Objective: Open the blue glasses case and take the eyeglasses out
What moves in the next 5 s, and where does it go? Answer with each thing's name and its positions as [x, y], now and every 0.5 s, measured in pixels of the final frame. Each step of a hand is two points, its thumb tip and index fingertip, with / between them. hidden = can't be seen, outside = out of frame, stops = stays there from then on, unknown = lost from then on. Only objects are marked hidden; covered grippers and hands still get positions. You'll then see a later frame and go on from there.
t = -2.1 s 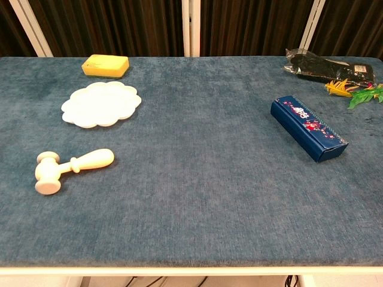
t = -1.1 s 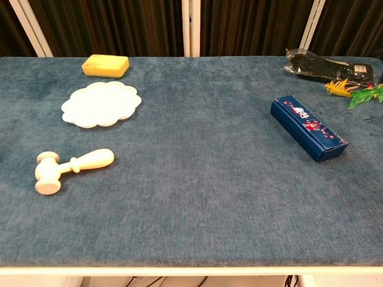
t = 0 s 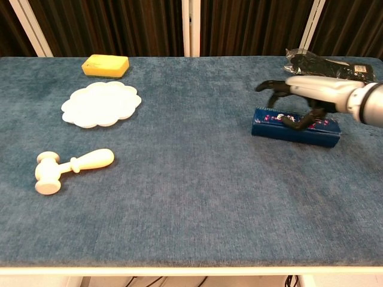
blue glasses case: [296, 127] [294, 127] [294, 127] [260, 121] [257, 126] [257, 127] [255, 127] [255, 128] [261, 129] [257, 127] [254, 120]
right robot hand: [282, 119]/[269, 107] [280, 133]/[261, 109] [319, 142]/[300, 110] [277, 130]/[257, 107] [276, 134]/[256, 109] [269, 130]/[256, 113] [265, 130]/[254, 114] [264, 129]/[254, 114] [269, 126]/[259, 114] [260, 116]/[250, 107] [248, 101]/[233, 89]

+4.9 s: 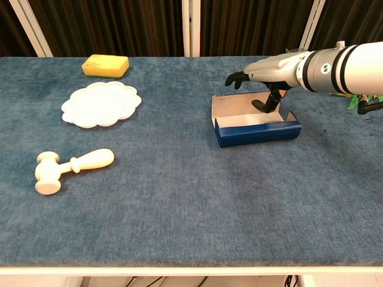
blue glasses case: [254, 120] [253, 121] [253, 121] [273, 118] [274, 117] [267, 119] [232, 136] [210, 147] [210, 147] [210, 147] [229, 145]
wire-framed eyeglasses: [260, 128] [260, 128] hidden hidden [286, 122] [280, 123] [248, 133] [228, 139] [228, 139] [228, 139] [238, 129]
right robot hand: [252, 102]/[236, 89] [235, 96]/[221, 88] [217, 140]/[202, 133] [269, 127]/[256, 122] [329, 94]/[312, 90] [315, 101]/[302, 97] [261, 105]/[250, 103] [218, 150]/[186, 113] [212, 179]/[164, 120] [204, 174]/[159, 115] [250, 154]/[212, 103]

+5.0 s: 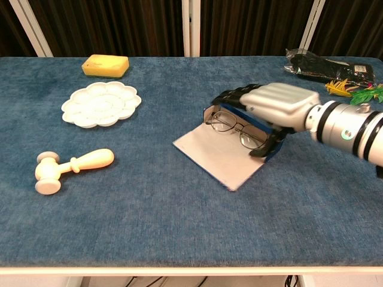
blue glasses case: [229, 145] [238, 139] [238, 139] [236, 129] [236, 129] [236, 129] [236, 129] [235, 125] [234, 120] [232, 124] [230, 127]
wire-framed eyeglasses: [238, 129] [236, 123] [236, 123] [227, 114] [227, 114] [227, 114] [227, 114] [226, 111] [224, 106] [233, 130] [232, 130]
right robot hand: [250, 154]/[212, 103] [256, 114]/[227, 65] [263, 118]/[242, 77] [238, 101]/[225, 76] [232, 102]/[224, 93] [231, 104]/[226, 95] [230, 105]/[223, 99] [227, 100]/[221, 97] [225, 93]/[218, 88] [225, 99]/[219, 93] [226, 110]/[211, 75]

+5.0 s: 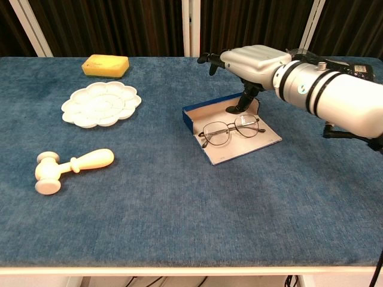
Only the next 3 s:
wire-framed eyeglasses: [232, 130] [232, 130] [231, 129] [235, 131] [241, 118] [196, 157] [172, 172]
right robot hand: [226, 110]/[211, 75] [241, 127]/[228, 115] [234, 127]/[228, 123] [233, 127]/[232, 126] [241, 117]/[239, 115] [197, 153]/[193, 151] [216, 138]/[196, 107]

